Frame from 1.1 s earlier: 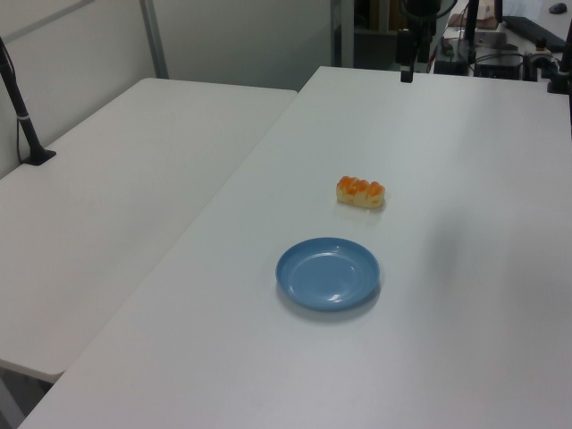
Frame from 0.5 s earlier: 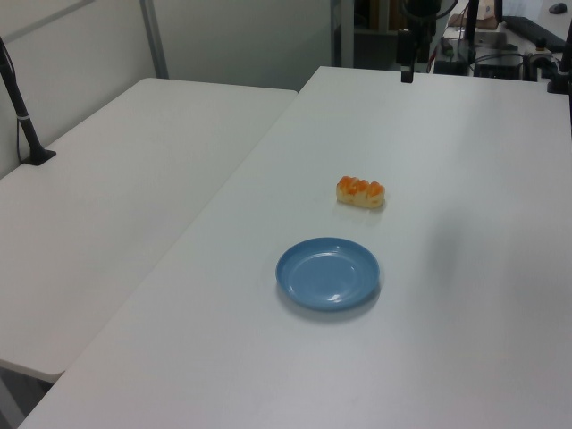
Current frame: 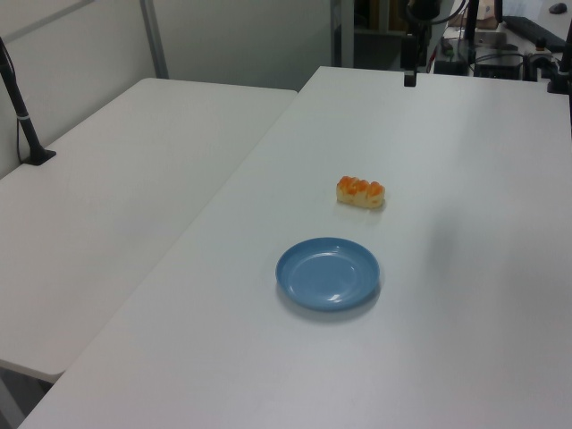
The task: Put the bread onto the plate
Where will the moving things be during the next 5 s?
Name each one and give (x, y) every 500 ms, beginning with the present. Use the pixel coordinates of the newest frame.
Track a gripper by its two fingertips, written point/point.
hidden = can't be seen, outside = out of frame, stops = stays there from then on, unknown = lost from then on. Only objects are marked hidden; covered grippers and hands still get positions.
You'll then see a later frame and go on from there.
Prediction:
orange-topped bread: (360, 192) (360, 192) (360, 192) (360, 192) (360, 193) (352, 201) (335, 215) (330, 244) (327, 262) stops
gripper: (420, 67)/(410, 86) (392, 107)/(384, 126) (369, 163)/(358, 183) (363, 178)/(349, 198) (363, 190)/(352, 206) (358, 192)/(351, 202) (334, 205)/(326, 216) (333, 247)/(325, 261) (332, 251)/(319, 274) (326, 242)/(310, 270) (342, 188)/(326, 214)

